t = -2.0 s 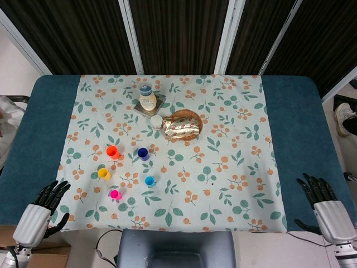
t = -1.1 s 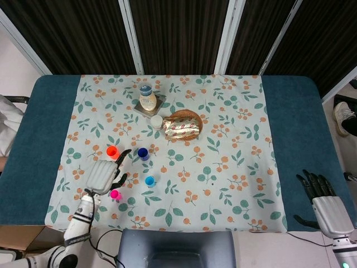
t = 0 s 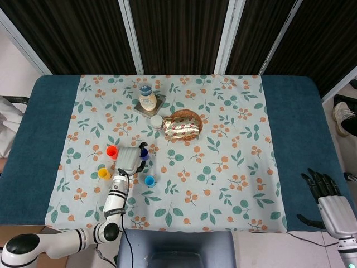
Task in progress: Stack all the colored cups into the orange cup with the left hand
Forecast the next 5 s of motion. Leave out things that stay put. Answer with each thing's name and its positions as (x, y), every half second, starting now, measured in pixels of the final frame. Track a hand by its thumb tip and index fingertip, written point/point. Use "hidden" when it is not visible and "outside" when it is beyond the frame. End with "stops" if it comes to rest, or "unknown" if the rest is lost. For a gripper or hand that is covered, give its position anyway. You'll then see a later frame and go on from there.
dark blue cup: (143, 154) (143, 154) (128, 146) (105, 149) (109, 150) (111, 152) stops
yellow cup: (104, 174) (104, 174) hidden (104, 174) (104, 174) (104, 174) (104, 174) (104, 173) (103, 167) (110, 149) (108, 149)
left robot hand: (144, 161)/(147, 145) (144, 159)/(146, 147) (128, 151)/(130, 139) (105, 154)/(107, 143) (109, 158)/(110, 145) (107, 172)/(110, 153) (104, 181)/(107, 163) (104, 181)/(106, 167) (104, 172)/(106, 162) (111, 154)/(112, 142) (108, 155)/(109, 141)

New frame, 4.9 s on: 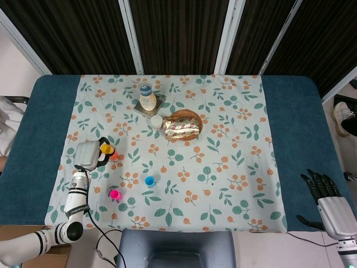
light blue cup: (150, 181) (150, 181) (150, 181) (150, 181) (150, 182) (150, 182) (140, 168) (117, 150) (110, 148) (109, 150) (109, 151)
left robot hand: (108, 155)/(109, 143) (115, 160)/(115, 133) (137, 190)/(143, 162) (144, 189)/(150, 169) (147, 187)/(151, 172) (148, 187)/(151, 175) (139, 173)/(141, 162) (116, 155)/(116, 144) (109, 152)/(109, 142) (108, 155)/(108, 144) (112, 181)/(115, 158)

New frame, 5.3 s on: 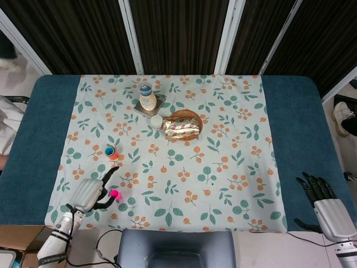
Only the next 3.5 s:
pink cup: (115, 195) (115, 195) (115, 195) (114, 188) (108, 156) (106, 150) (108, 150) (110, 151)
left robot hand: (114, 197)/(119, 167) (115, 205)/(120, 182) (116, 201)/(120, 188) (115, 193)/(118, 183) (110, 161)/(112, 151) (107, 154)/(108, 145) (108, 155)/(108, 138) (102, 179)/(105, 153)

